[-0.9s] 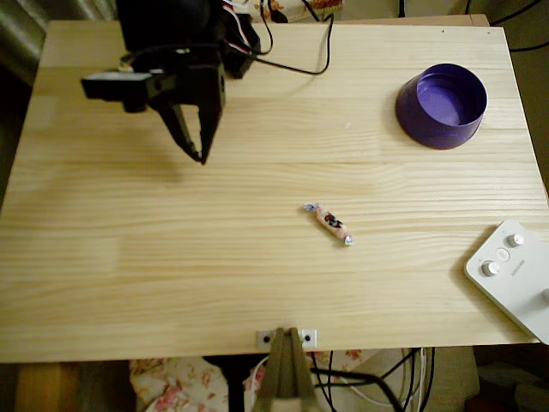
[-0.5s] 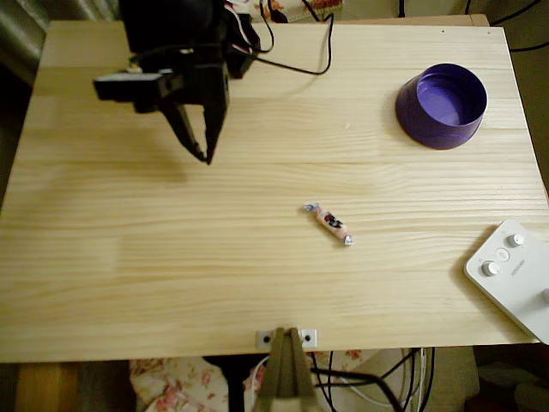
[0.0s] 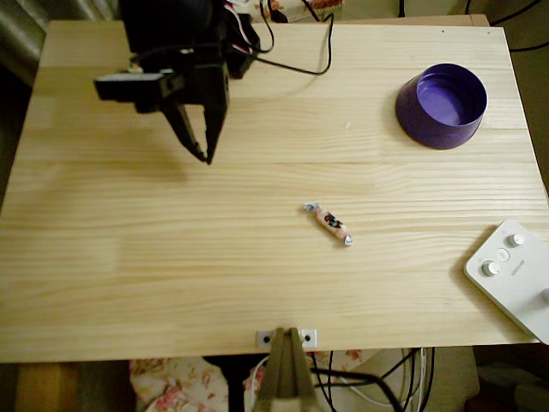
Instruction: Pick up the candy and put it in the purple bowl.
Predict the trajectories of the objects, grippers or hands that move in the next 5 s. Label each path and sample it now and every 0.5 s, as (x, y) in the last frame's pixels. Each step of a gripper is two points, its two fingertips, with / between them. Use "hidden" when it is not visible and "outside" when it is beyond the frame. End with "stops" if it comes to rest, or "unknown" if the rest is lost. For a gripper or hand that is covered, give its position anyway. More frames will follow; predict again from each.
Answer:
gripper: (210, 163)/(210, 163) (208, 164)/(207, 164) (208, 164)/(207, 164) (205, 162)/(204, 162) (216, 150)/(216, 150) (243, 144)/(243, 144) (285, 181)/(264, 194) (334, 187)/(310, 207) (358, 198)/(338, 217) (344, 213)/(325, 229) (347, 218)/(342, 222)

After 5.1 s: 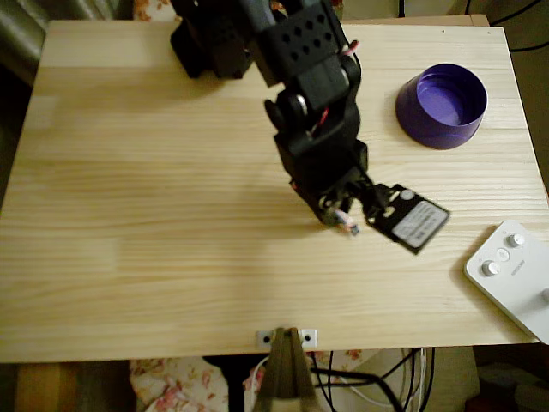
pink wrapped candy: (336, 212) (351, 136) (407, 83) (450, 71) (448, 90) (447, 100) (447, 106) (447, 112) stops
gripper: (344, 217)/(338, 222) (351, 144)/(344, 150) (415, 77)/(413, 84) (478, 77)/(477, 84) (478, 75)/(474, 92) (445, 119)/(444, 120) (347, 161)/(346, 161) (247, 176)/(246, 176) (194, 178)/(194, 177) (192, 170)/(191, 170) (194, 169)/(192, 168)

